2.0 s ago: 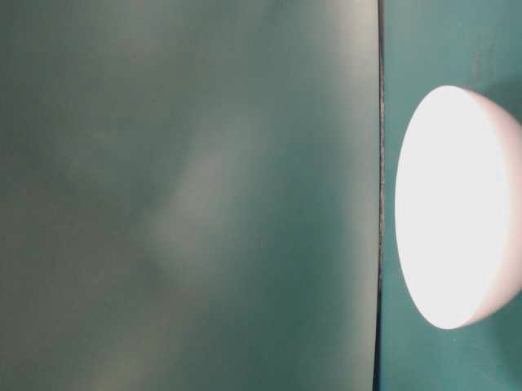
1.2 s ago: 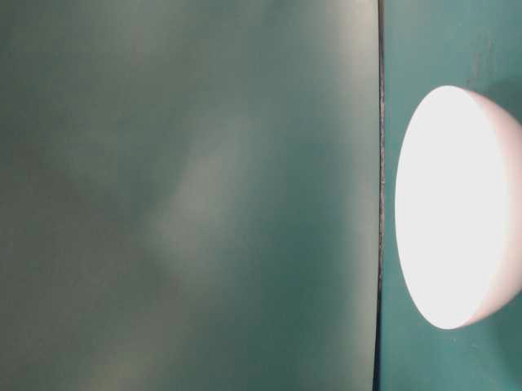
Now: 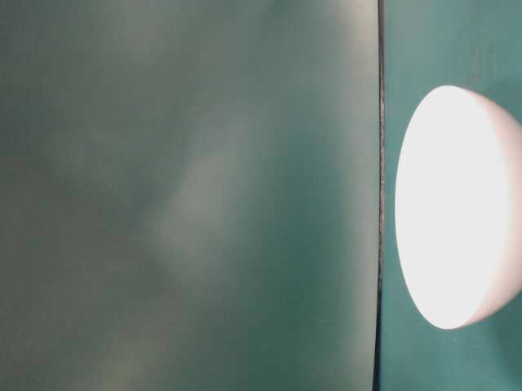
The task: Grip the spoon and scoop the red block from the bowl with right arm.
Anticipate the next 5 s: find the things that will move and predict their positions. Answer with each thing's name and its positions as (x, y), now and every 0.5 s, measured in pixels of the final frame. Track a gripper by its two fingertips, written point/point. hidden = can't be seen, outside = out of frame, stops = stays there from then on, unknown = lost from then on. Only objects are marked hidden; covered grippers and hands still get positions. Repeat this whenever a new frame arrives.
red plastic spoon: hidden hidden hidden hidden hidden hidden hidden (406, 38) (327, 101) (350, 100) (373, 98)
robot's right gripper: outside outside outside outside outside outside outside outside outside/(300, 13) (277, 31)/(295, 54) (301, 44)/(325, 33)

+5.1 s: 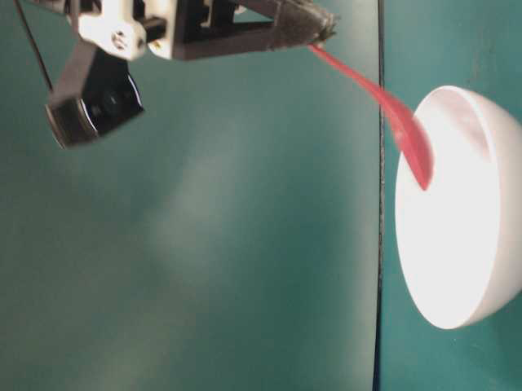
red plastic spoon: (377, 98) (402, 102) (429, 93) (434, 121) (439, 149) (443, 177) (436, 206) (432, 208) (429, 193) (383, 155) (383, 144)
red block: hidden hidden hidden hidden hidden (493, 267) (478, 294) (467, 293) (459, 272) (391, 221) (389, 212)
white bowl: (465, 207) (465, 207) (465, 207) (465, 207) (465, 207) (465, 209) (462, 220) (463, 218) (465, 208) stops
robot's right gripper: (309, 40)/(330, 28) (341, 66)/(347, 53) (374, 61)/(374, 49) (400, 73)/(396, 59) (409, 123)/(404, 105) (407, 151)/(404, 131) (403, 180)/(401, 157) (400, 197)/(399, 173) (396, 156)/(398, 136) (359, 98)/(369, 86) (360, 89)/(372, 78)

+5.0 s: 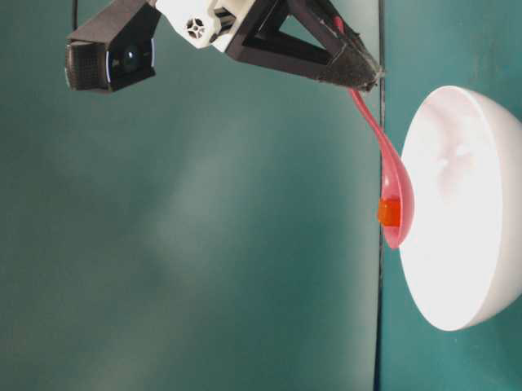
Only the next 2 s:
red plastic spoon: (383, 143) (287, 148) (228, 152) (213, 155) (201, 157)
red block: (389, 212) (290, 219) (233, 224) (219, 227) (208, 230)
robot's right gripper: (361, 89)/(372, 77) (227, 92)/(259, 84) (154, 92)/(196, 86) (149, 94)/(191, 88) (153, 91)/(194, 85)

